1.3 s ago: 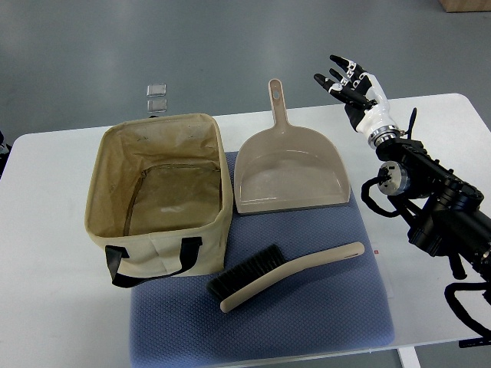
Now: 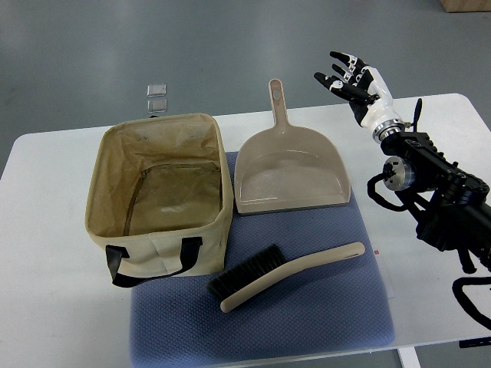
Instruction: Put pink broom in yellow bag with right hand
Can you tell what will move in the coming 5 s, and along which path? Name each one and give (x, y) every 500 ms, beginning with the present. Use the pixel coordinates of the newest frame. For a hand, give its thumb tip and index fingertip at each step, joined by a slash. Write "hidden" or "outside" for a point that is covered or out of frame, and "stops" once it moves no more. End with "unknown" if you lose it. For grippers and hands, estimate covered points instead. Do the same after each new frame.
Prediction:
beige-pink hand broom with black bristles: (279, 274) (279, 274) (279, 274) (279, 274) (279, 274) (279, 274) (279, 274) (277, 275) (282, 273) (291, 256) (300, 219)
white and black robot hand: (332, 88)/(315, 75) (318, 109)/(303, 95) (303, 160)/(293, 127) (332, 222)/(302, 198) (332, 248)/(301, 227) (332, 269)/(299, 251) (330, 271)/(300, 257) (323, 264)/(303, 254) (325, 252)/(309, 245) (334, 230)/(319, 223) (345, 194)/(329, 188)

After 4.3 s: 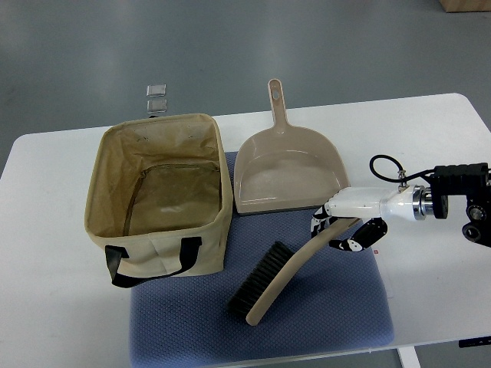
beige-pink hand broom with black bristles: (287, 271) (296, 234) (309, 194) (333, 138) (322, 113) (258, 135) (193, 158) (175, 177) stops
white and black robot hand: (330, 244)/(315, 237) (341, 209)/(325, 202) (356, 170)/(339, 163) (385, 119)/(368, 110) (376, 94)/(358, 85) (308, 110)/(290, 103) (239, 126)/(222, 121) (234, 144)/(208, 128) (279, 122)/(253, 105) (332, 90)/(309, 76) (364, 71)/(344, 58)

